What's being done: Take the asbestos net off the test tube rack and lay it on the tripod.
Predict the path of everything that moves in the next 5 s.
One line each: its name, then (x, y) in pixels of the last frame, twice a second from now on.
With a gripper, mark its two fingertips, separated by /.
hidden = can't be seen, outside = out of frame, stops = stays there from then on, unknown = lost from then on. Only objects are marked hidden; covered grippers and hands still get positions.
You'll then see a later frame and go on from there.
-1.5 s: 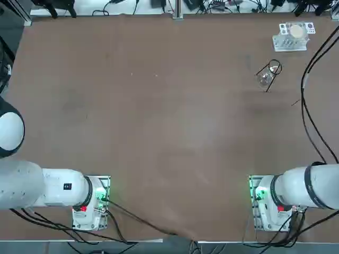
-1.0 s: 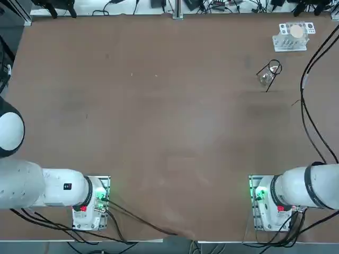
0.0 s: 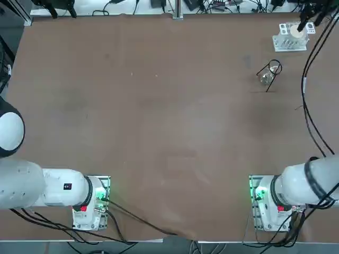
right gripper: (299, 31)/(316, 25) (304, 36)/(316, 27) (308, 41)/(315, 28) (308, 43)/(311, 29) (305, 43)/(307, 29) (302, 41)/(304, 28) (301, 40)/(302, 28) (301, 35)/(301, 31) (300, 34)/(301, 32) (301, 33)/(301, 32) (302, 31)/(303, 29)

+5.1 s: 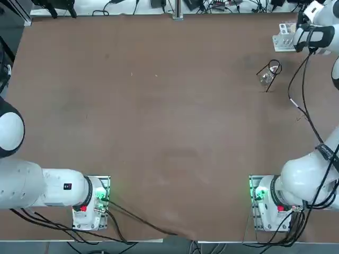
square wire gauze net with white centre: (299, 27) (305, 20) (311, 13) (311, 8) (293, 10) hidden hidden hidden hidden hidden hidden
right gripper: (303, 30)/(304, 29) (310, 23)/(310, 22) (316, 16)/(317, 14) (315, 11)/(315, 9) (289, 13)/(289, 12) (271, 20)/(272, 18) (266, 34)/(267, 33) (266, 48)/(266, 47) (265, 57)/(266, 55) (265, 60)/(266, 58) (265, 63)/(266, 61)

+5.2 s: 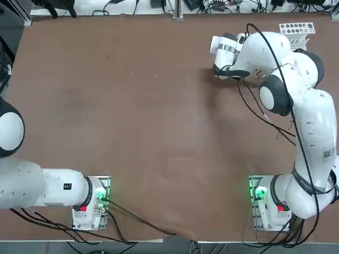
right gripper: (265, 63)/(266, 62) (265, 64)/(266, 62) (264, 67)/(267, 60) (261, 71)/(269, 57) (259, 71)/(270, 53) (260, 59)/(275, 42) (268, 39)/(285, 27) (276, 25)/(295, 19) (286, 15)/(306, 12) (295, 12)/(315, 10) (301, 12)/(321, 11)

